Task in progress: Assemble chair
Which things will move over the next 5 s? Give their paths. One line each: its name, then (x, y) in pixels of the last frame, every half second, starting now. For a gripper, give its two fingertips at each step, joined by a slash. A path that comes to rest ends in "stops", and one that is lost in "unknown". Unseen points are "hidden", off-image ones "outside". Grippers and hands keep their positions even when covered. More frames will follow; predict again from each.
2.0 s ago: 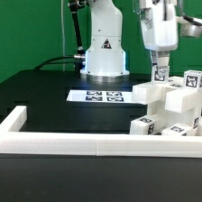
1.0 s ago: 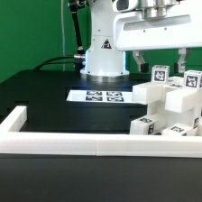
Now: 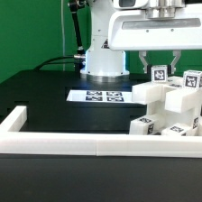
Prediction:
white cube chair nut: (159, 74) (159, 74) (160, 74) (164, 74) (166, 74) (166, 75) (167, 75) (167, 75) (167, 75) (168, 75) (170, 76)
gripper: (152, 73)/(167, 74) (153, 73)/(167, 74) (156, 74)/(167, 75) (161, 74)/(167, 75) (164, 74)/(168, 75) (159, 73)/(176, 75) (154, 72)/(183, 74) (154, 71)/(188, 72) (159, 72)/(179, 72) (161, 72)/(176, 72) (163, 72)/(177, 72)

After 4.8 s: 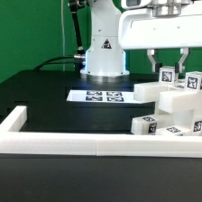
white cube chair nut: (168, 75) (172, 76) (175, 76) (176, 76) (176, 76) (176, 76) (175, 76) (176, 76) (175, 76) (177, 76) (179, 76)
gripper: (161, 72)/(176, 72) (167, 72)/(178, 72) (168, 73)/(177, 72) (163, 71)/(193, 69) (159, 71)/(194, 70) (160, 72)/(194, 72) (166, 72)/(187, 72) (169, 72)/(184, 72) (170, 72)/(184, 72) (172, 72)/(183, 72) (177, 72)/(184, 72)

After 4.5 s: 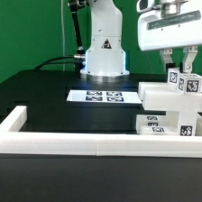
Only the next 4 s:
white cube chair nut: (177, 76) (179, 76) (181, 77) stops
white chair assembly: (178, 110) (178, 110) (178, 110) (179, 110) (179, 110) (179, 110) (178, 110) (175, 109) (172, 109)
gripper: (172, 72)/(183, 72) (177, 72)/(184, 72) (178, 72)/(185, 72) (167, 73)/(193, 72) (166, 72)/(200, 72) (166, 74)/(200, 74) (175, 74)/(190, 74) (176, 74)/(191, 74) (172, 74)/(197, 74)

